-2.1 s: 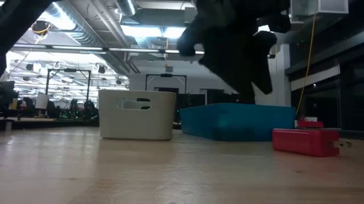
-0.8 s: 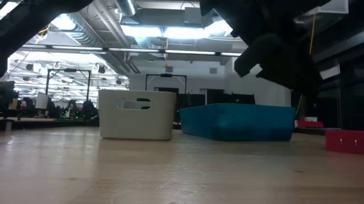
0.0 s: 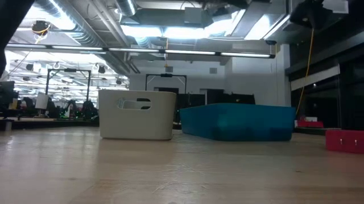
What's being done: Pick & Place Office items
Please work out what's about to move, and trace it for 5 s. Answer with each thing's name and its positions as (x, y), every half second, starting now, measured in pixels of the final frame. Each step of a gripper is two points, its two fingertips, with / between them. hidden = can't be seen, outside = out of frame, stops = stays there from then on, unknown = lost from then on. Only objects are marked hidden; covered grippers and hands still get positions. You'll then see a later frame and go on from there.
red plug-in charger: (352, 142) (352, 142) (352, 142) (351, 142) (348, 142) (340, 121) (293, 44) (257, 61) (222, 79) hidden hidden
right gripper: (336, 39)/(363, 27) (330, 73)/(363, 66) (320, 111)/(363, 107) (316, 129)/(363, 127) (328, 138)/(360, 139) (322, 120)/(353, 118) (283, 57)/(309, 50) (253, 69)/(268, 67) (222, 81)/(228, 84) (218, 77)/(222, 85) (212, 65)/(216, 77)

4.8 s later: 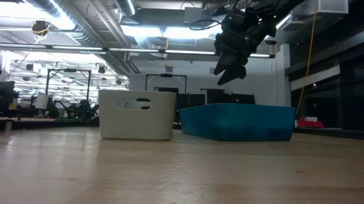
left gripper: outside outside outside outside outside outside (76, 24)/(77, 5) (75, 29)/(77, 8) (79, 10)/(79, 2) outside outside
right gripper: (214, 74)/(218, 84) (208, 50)/(213, 65) (206, 40)/(212, 58) outside outside outside (297, 22)/(324, 24) (311, 35)/(334, 40) (300, 17)/(325, 19) outside outside

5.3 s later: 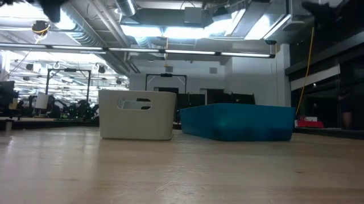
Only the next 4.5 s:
left gripper: outside (90, 44)/(86, 31) (89, 49)/(83, 36) (90, 45)/(83, 30) (95, 47)/(93, 33) (97, 54)/(100, 42) stops
right gripper: (301, 4)/(318, 0) (311, 14)/(319, 13) (294, 37)/(306, 32) (291, 38)/(303, 32) (288, 38)/(298, 32) (283, 42)/(291, 34) (280, 44)/(287, 35) stops

